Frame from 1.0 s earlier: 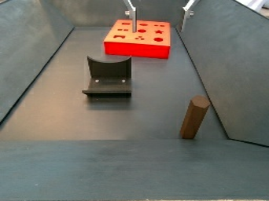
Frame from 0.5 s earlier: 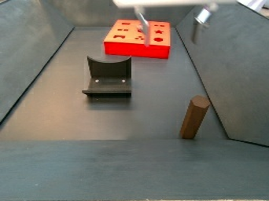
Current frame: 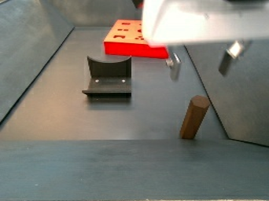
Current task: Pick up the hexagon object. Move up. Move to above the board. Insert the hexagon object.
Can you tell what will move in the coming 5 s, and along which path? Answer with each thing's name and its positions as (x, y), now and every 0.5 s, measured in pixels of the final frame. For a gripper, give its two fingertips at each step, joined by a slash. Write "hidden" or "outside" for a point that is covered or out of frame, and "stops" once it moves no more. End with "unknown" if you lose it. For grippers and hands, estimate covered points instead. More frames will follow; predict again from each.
brown hexagonal peg: (195, 117) (195, 117) (195, 117) (197, 117) (200, 112) (202, 101) (204, 89) (216, 67) (234, 36) (219, 11) (191, 2)
gripper: (177, 79)/(219, 75) (181, 112)/(223, 105) (177, 123)/(216, 115) (189, 120)/(206, 117) (189, 120)/(207, 116) (188, 112)/(205, 108) (194, 95)/(213, 92) (204, 72)/(227, 71) (223, 32)/(251, 34) outside outside

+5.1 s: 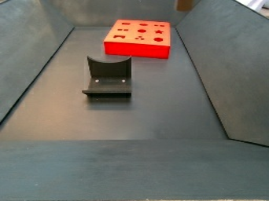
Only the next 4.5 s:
brown hexagonal peg: (185, 1) hidden hidden hidden hidden (158, 2) (157, 10) (157, 21) (160, 25) (157, 26)
gripper: outside outside outside outside outside outside (150, 8)/(162, 7) (151, 23)/(162, 22) (154, 24)/(165, 23) (151, 26)/(162, 25)

